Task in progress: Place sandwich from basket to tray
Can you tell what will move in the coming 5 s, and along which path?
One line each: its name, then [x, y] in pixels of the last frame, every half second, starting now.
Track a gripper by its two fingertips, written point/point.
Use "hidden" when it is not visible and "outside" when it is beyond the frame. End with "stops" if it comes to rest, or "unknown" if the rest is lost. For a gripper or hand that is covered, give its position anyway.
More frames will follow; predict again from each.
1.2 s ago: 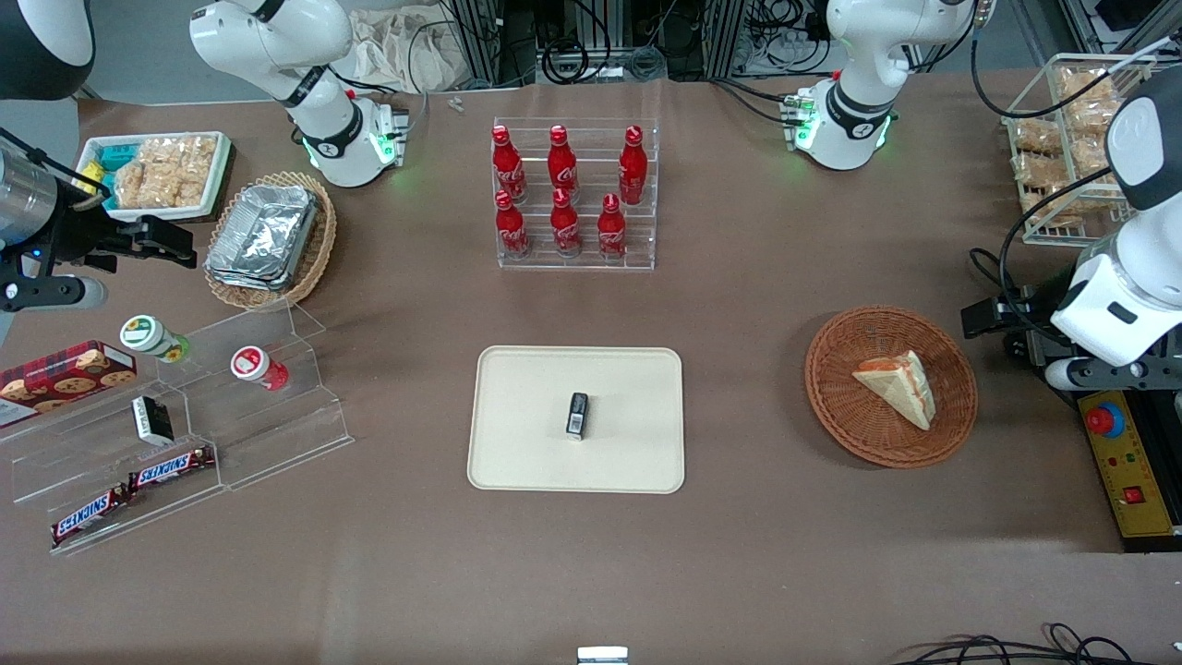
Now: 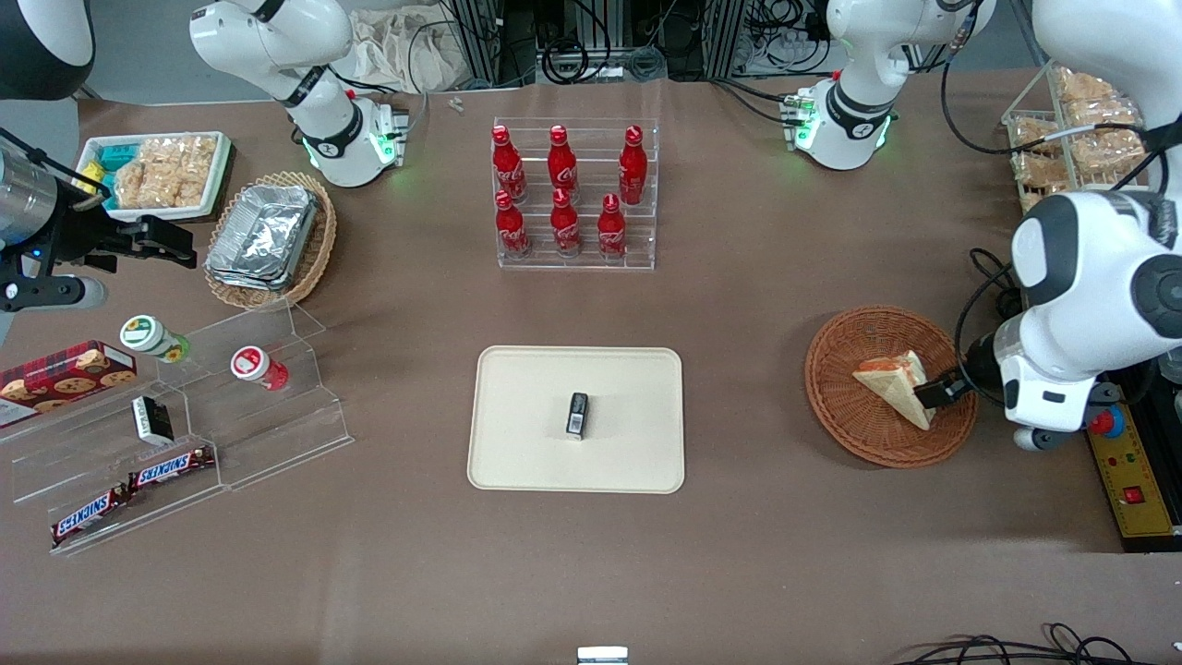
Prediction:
triangular wrapped sandwich: [899, 386] [899, 386] [899, 386] [899, 386] [899, 387] [904, 391] [952, 383] [950, 375] [897, 375] [767, 396] [661, 417]
gripper: [927, 403]/[973, 371] [900, 404]/[939, 371] [901, 394]/[937, 360] [897, 401]/[926, 363] [894, 402]/[911, 376] [902, 401]/[912, 386] [951, 394]/[959, 384] [977, 372]/[988, 363] [903, 371]/[917, 366] [753, 404]/[766, 402] [644, 424]/[655, 423]

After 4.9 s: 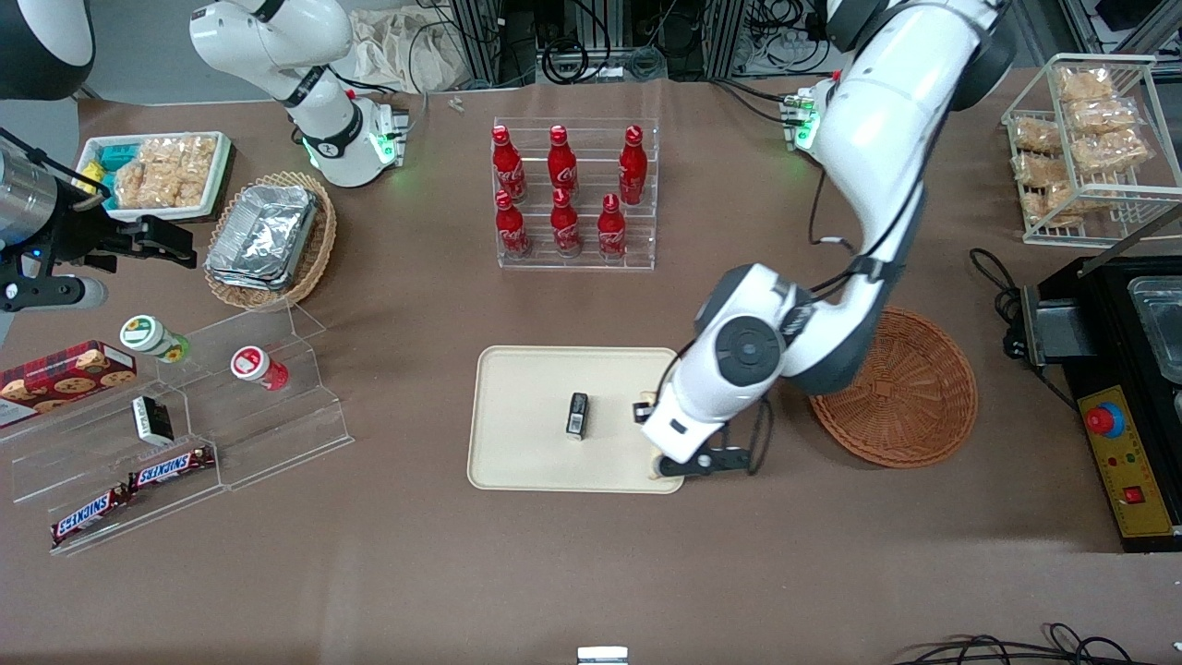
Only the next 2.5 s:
gripper: [659, 430]/[671, 428] [645, 415]/[656, 415] [636, 412]/[665, 410] [657, 410]/[712, 405] [801, 361]/[867, 346] [928, 324]/[997, 315]

